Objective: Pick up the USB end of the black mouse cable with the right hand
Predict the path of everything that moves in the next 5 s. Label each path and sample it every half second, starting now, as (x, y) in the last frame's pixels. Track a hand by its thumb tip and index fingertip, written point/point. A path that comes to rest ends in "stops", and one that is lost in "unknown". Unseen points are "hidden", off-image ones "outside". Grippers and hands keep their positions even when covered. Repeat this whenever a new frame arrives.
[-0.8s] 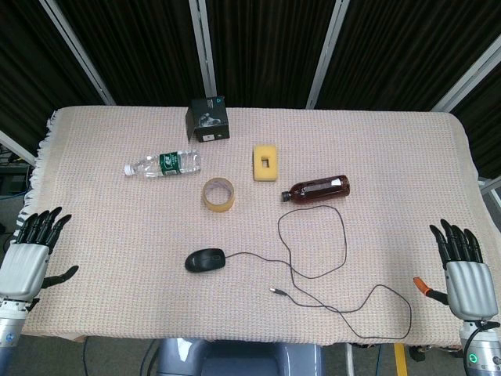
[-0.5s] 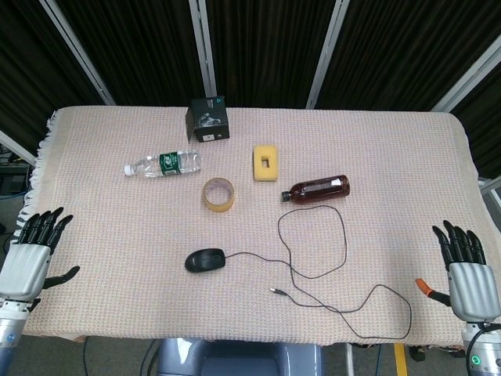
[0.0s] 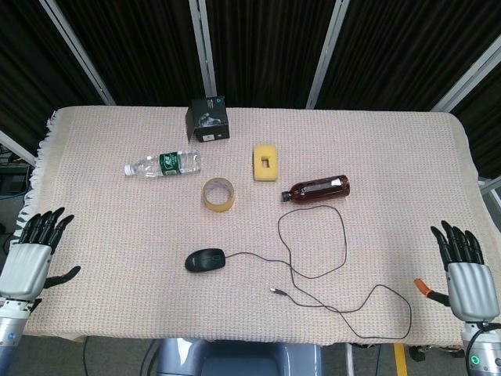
right robot hand: (416, 280)/(432, 227) (402, 284)/(409, 230) (363, 294)/(347, 247) (330, 300)/(317, 270) (300, 302)/(291, 286) (280, 300)/(274, 288) (271, 297)/(265, 286) (272, 296)/(265, 284) (279, 295)/(274, 284) (282, 295)/(279, 288) (279, 276)/(278, 269)

